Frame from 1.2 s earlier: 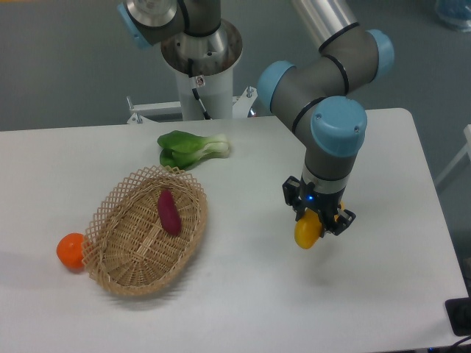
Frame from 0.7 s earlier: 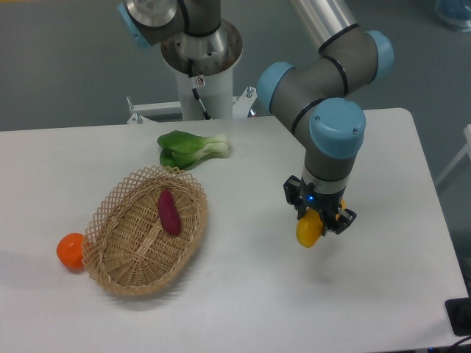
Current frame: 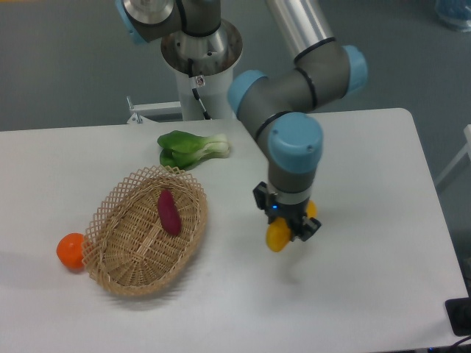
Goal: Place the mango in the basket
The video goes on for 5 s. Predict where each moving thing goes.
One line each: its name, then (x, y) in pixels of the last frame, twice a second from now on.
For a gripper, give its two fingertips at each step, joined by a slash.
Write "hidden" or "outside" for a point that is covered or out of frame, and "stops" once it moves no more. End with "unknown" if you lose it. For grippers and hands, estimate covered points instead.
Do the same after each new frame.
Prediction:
yellow mango: (291, 225) (243, 221) (197, 230) (153, 242) (143, 245) (136, 247) stops
gripper: (296, 237)/(276, 222) (242, 233)/(225, 216) (185, 241)/(172, 222) (148, 258)/(139, 238) (131, 256)/(124, 235) (128, 268)/(109, 239) (153, 263)/(127, 238) (218, 267)/(186, 245) (277, 256)/(241, 238) (312, 245)/(276, 223) (335, 243)/(298, 218)

